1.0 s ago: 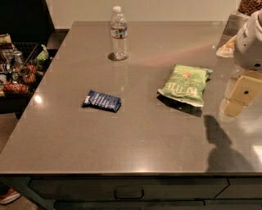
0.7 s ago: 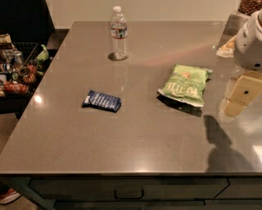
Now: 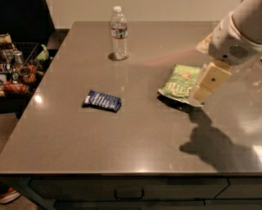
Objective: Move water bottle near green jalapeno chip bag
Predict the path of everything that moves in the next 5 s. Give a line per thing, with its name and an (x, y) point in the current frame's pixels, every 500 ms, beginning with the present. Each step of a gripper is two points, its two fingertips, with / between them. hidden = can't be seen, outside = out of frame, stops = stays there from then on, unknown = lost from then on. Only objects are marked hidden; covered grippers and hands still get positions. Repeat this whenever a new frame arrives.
clear plastic water bottle: (119, 35) (119, 35) (119, 35) (119, 35) (119, 35) (119, 35) (119, 35) (120, 34) (121, 33) (131, 33) (146, 36)
robot gripper with tan fingers: (194, 102)/(198, 48) (176, 85)/(187, 41) (158, 69)/(177, 33) (141, 54)/(165, 27) (127, 44)/(150, 23) (113, 35)/(135, 19) (107, 31)/(126, 17) (107, 29)/(121, 17) (111, 26)/(116, 20) (121, 25)/(126, 19) (136, 27)/(141, 21)

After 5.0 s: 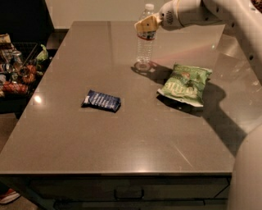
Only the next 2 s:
clear plastic water bottle: (146, 36) (152, 42) (156, 50) (160, 51) (166, 52)
robot gripper with tan fingers: (136, 27)/(141, 21) (143, 34)/(148, 27) (147, 41)/(151, 34) (149, 45)/(158, 35) (150, 50)/(169, 32)

